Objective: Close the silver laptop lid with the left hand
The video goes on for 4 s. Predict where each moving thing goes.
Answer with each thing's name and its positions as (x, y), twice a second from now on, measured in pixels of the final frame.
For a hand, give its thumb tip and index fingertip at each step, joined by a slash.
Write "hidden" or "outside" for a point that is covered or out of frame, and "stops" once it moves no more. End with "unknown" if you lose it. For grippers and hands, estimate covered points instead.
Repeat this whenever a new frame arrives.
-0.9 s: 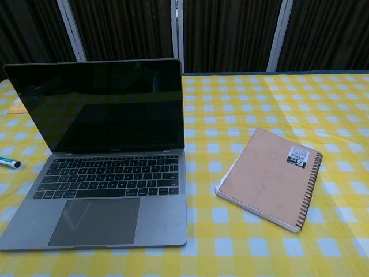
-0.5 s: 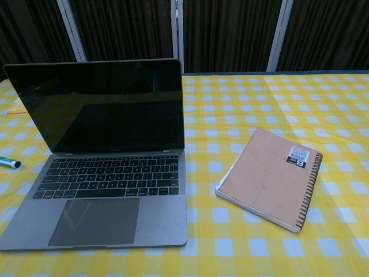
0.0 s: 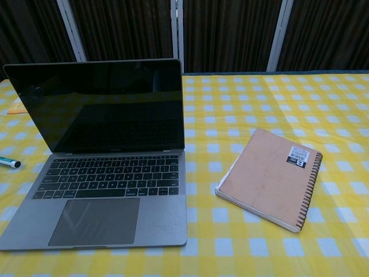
silver laptop: (102, 154) (102, 154) (102, 154) (100, 158) (99, 171) (98, 192) (99, 203) (101, 205) (101, 205)
left robot hand: outside (17, 45)/(66, 46) (29, 58)/(69, 63) (22, 59)/(63, 71) (6, 81)/(56, 97) (7, 119)/(59, 137) (21, 146)/(69, 164) (38, 172)/(80, 190) (52, 195)/(89, 212)

